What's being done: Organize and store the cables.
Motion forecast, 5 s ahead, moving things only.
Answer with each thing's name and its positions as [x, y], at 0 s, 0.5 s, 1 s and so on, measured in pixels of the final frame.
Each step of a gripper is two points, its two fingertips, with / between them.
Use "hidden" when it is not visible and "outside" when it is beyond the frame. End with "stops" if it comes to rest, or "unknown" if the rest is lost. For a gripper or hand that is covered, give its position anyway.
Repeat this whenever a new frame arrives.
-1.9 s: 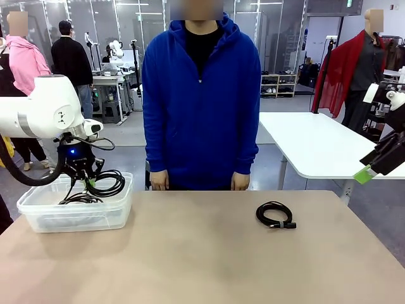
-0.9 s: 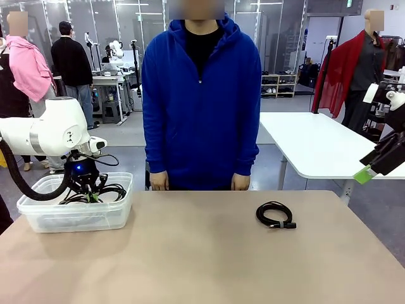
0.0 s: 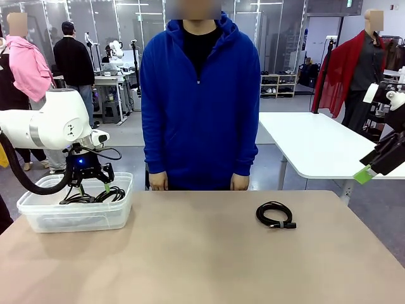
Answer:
robot's left gripper: [107, 189]/[82, 192] [107, 189]/[81, 192] [106, 188]/[79, 191] [105, 188]/[78, 191] [105, 188]/[78, 191] [101, 182]/[75, 182] [89, 173]/[64, 167] [79, 180]/[55, 171] [69, 196]/[44, 186] [69, 201]/[45, 191] [70, 201]/[46, 190]
robot's right gripper: [364, 165]/[359, 179] [364, 165]/[359, 179] [364, 165]/[359, 179] [364, 165]/[359, 179] [364, 165]/[359, 179] [364, 165]/[359, 179] [364, 165]/[359, 179] [364, 165]/[359, 179] [356, 169]/[351, 184] [319, 186]/[315, 202] [317, 186]/[312, 202]

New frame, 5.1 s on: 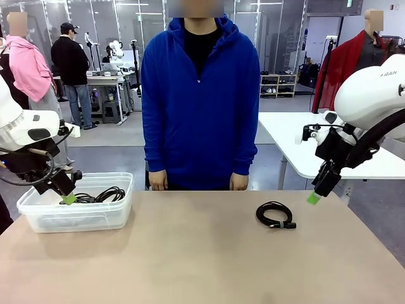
coiled black cable with grey strap: [275, 215] [275, 215] [275, 215] [275, 215] [275, 215] [275, 215] [275, 215] [275, 215] [278, 216] [278, 212] [280, 200]
robot's right gripper: [317, 186]/[312, 202] [306, 191]/[305, 210] [291, 197]/[295, 217] [289, 196]/[292, 215] [284, 209]/[289, 227] [283, 216]/[289, 233] [283, 218]/[288, 234] [283, 225]/[285, 233] [284, 227]/[285, 228] [284, 225]/[285, 228] [287, 209]/[288, 212]

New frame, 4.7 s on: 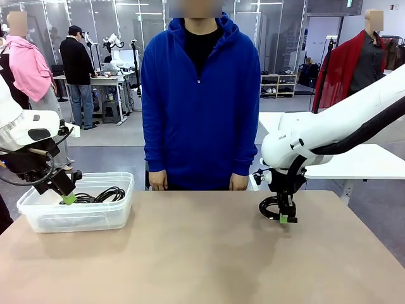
coiled black cable with grey strap: [277, 209] [283, 194] [280, 187] [259, 198] [227, 212] [209, 222] [206, 230] [206, 238] [206, 242] stops
robot's right gripper: [283, 220]/[285, 223] [290, 202]/[292, 205] [289, 198]/[291, 201] [271, 206]/[272, 209] [229, 226]/[230, 230] [210, 235]/[210, 239] [208, 245]/[209, 249] [209, 248]/[209, 254] [209, 241]/[209, 258] [209, 236]/[209, 255] [215, 225]/[214, 244]

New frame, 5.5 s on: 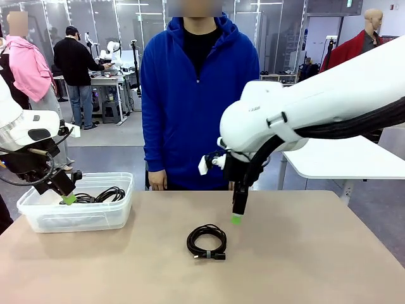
robot's left gripper: [70, 201]/[46, 191] [70, 201]/[46, 191] [70, 201]/[46, 190] [96, 214]/[77, 197] [143, 220]/[131, 199] [147, 219]/[136, 198] [149, 221]/[138, 200] [176, 229]/[167, 204] [202, 240]/[196, 214] [204, 243]/[202, 217] [208, 249]/[207, 224]
robot's right gripper: [236, 207]/[233, 225] [265, 185]/[262, 202] [301, 178]/[300, 196] [327, 180]/[326, 198] [346, 183]/[343, 200] stops

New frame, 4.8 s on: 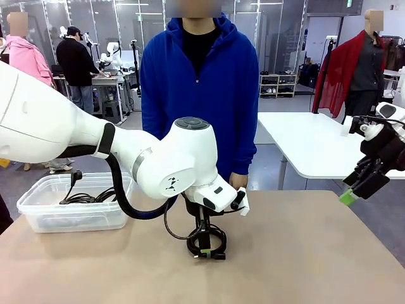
coiled black cable with grey strap: [206, 242] [206, 242] [206, 242] [206, 242] [206, 241] [207, 235] [209, 225] [206, 219] [206, 220] [206, 213] [195, 204]
robot's left gripper: [206, 248]/[204, 222] [210, 251]/[209, 227] [210, 258]/[209, 235] [210, 259]/[208, 242] [207, 256]/[206, 248] [208, 254]/[207, 250] [210, 241]/[210, 237] [206, 233]/[207, 229] [206, 234]/[206, 230] [206, 231]/[207, 227] [195, 218]/[197, 214]

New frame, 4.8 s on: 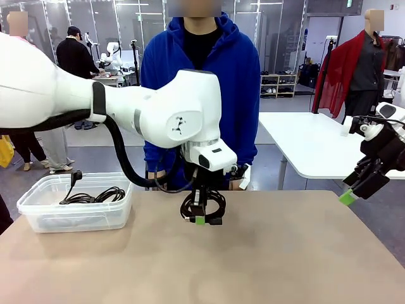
coiled black cable with grey strap: [203, 206] [184, 199] [145, 190] [111, 181] [88, 176] [80, 176] [84, 173] [90, 172] [97, 178] [104, 185] [106, 190]
robot's left gripper: [202, 221]/[203, 218] [175, 212]/[177, 208] [127, 201]/[131, 198] [101, 195]/[104, 192] [72, 189]/[75, 185] [69, 191]/[72, 187] [70, 190]/[73, 187] [82, 181]/[85, 178] [91, 185]/[93, 182] [96, 193]/[98, 191] [97, 195]/[100, 192]

